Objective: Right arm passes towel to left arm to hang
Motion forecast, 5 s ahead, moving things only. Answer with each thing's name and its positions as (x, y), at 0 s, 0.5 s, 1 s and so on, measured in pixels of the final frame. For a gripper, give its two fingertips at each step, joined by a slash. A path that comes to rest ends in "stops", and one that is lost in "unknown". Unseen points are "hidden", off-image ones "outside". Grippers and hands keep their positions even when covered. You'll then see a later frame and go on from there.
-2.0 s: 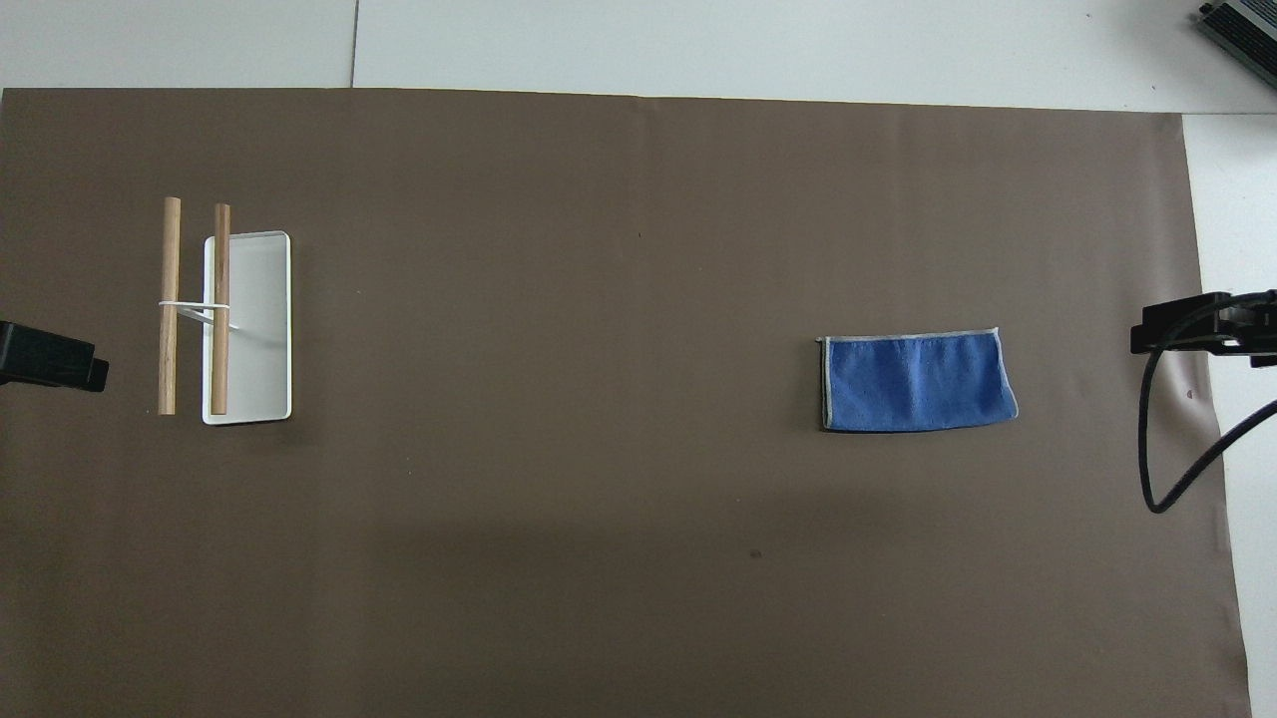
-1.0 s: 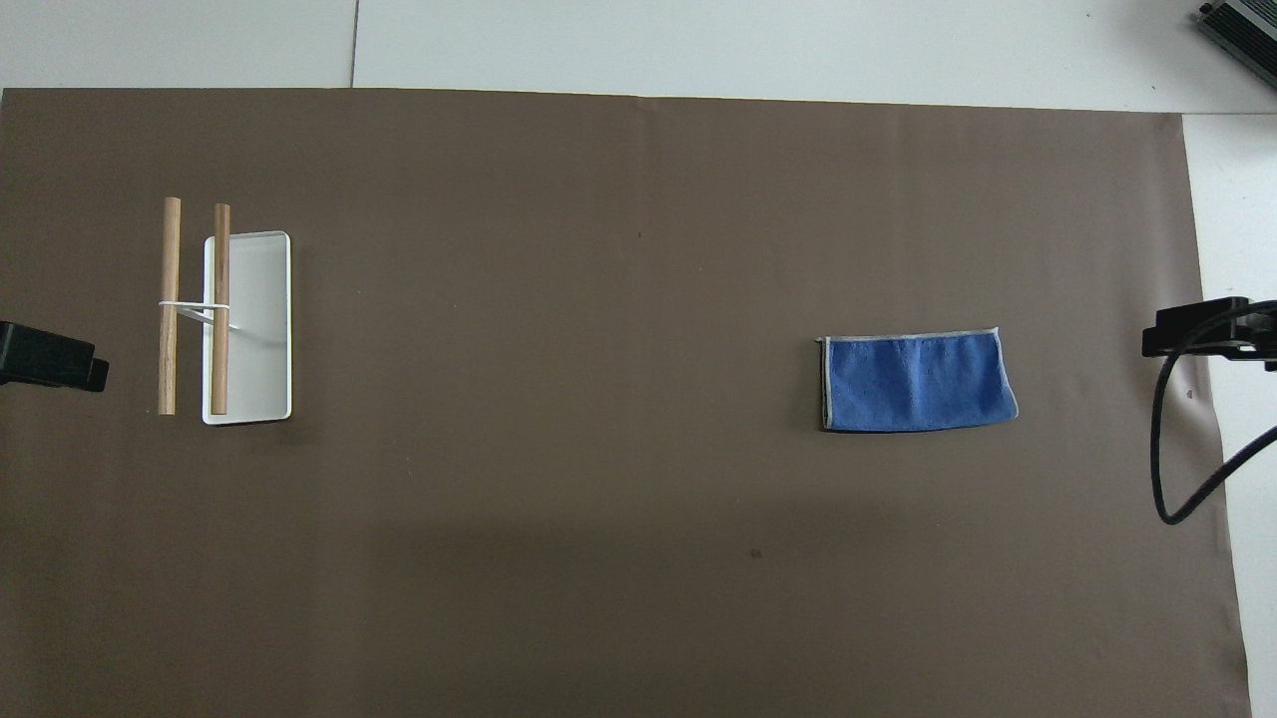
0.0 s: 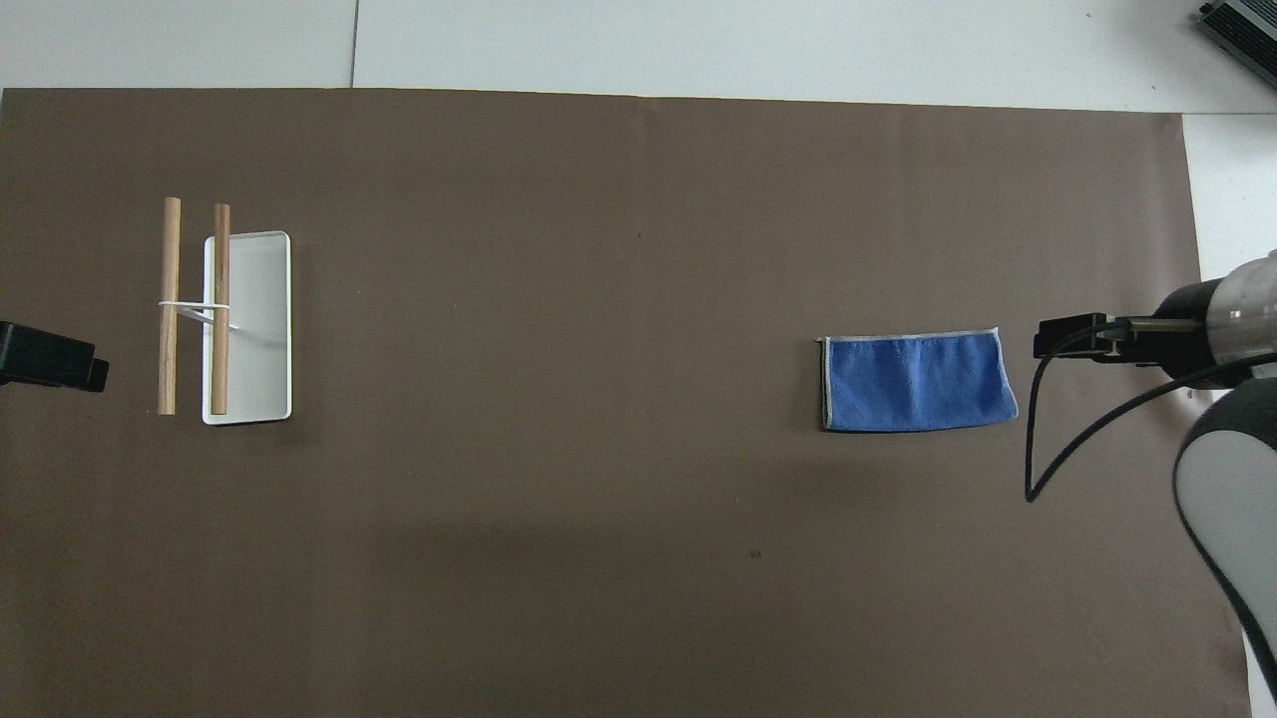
blue towel: (918, 381) (918, 381) (918, 381) (918, 381) (909, 378) (888, 372) (838, 343) (767, 308) (693, 294) (644, 289) (604, 304)
robot's left gripper: (91, 374)/outside (91, 374)/outside (91, 374)/outside (91, 374)/outside (91, 374)/outside (91, 374)/outside (91, 374)/outside (91, 374)/outside (186, 344)/(63, 339) (390, 300)/(301, 349) (486, 280)/(452, 375)
robot's right gripper: (1132, 356)/(1040, 348) (982, 368)/(908, 365) (955, 377)/(888, 375) (949, 384)/(885, 383) (942, 391)/(881, 391) (899, 385)/(890, 386) (848, 347)/(843, 347) (793, 312)/(789, 311) (718, 294)/(715, 292) (670, 287)/(668, 283) (626, 304)/(624, 300)

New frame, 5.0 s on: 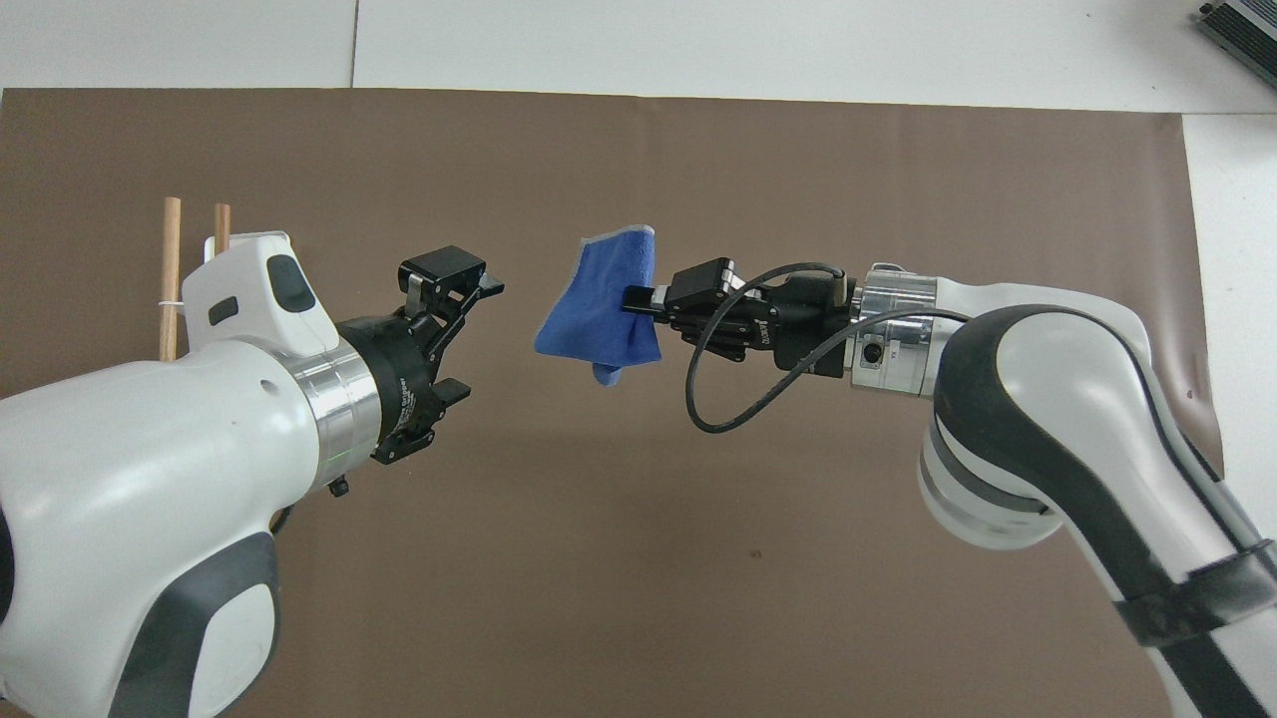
blue towel: (603, 305) (597, 305) (599, 303) (601, 303) (604, 301) (519, 290) (366, 259) (254, 252) (171, 270) (183, 287) (212, 287)
robot's left gripper: (488, 281)/(457, 377) (527, 286)/(532, 384) (535, 284)/(549, 352) (546, 309)/(546, 312) (538, 304)/(538, 306) (478, 270)/(479, 272) (306, 205)/(307, 207) (166, 210)/(167, 212) (40, 246)/(42, 248) (51, 291)/(57, 295) outside/(56, 325)
robot's right gripper: (625, 303)/(624, 299) (622, 301)/(621, 297) (623, 300)/(621, 296) (623, 300)/(621, 296) (626, 300)/(623, 291) (698, 308)/(664, 271) (859, 282)/(795, 276) (963, 298)/(881, 298) (1114, 303)/(1018, 290) (1228, 336)/(1122, 313) (1208, 345)/(1102, 325)

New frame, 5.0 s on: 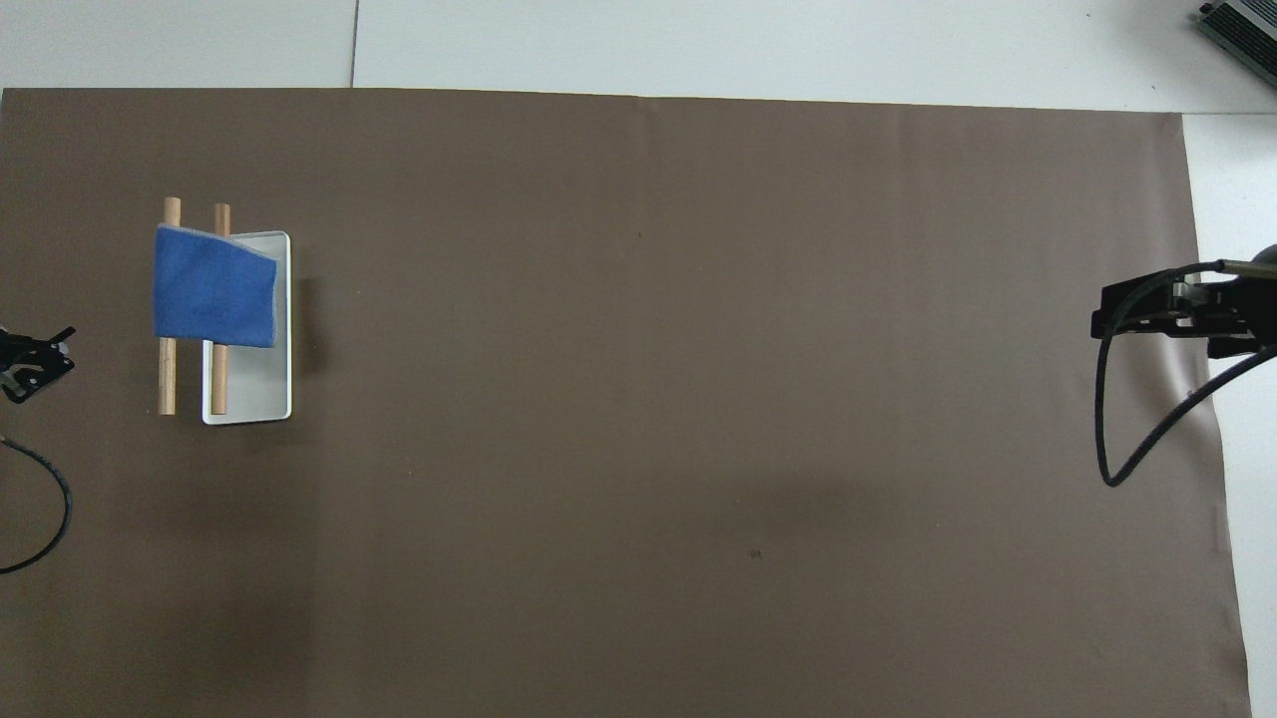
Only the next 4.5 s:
robot's left gripper: outside/(56, 326) (72, 235)/(115, 319) (253, 250)/(234, 333) (276, 264)/(204, 318) (193, 267)/(82, 275) (153, 258)/(30, 243) (149, 303)/(30, 279) (123, 316)/(5, 305) (118, 317)/(1, 307) (112, 329)/outside

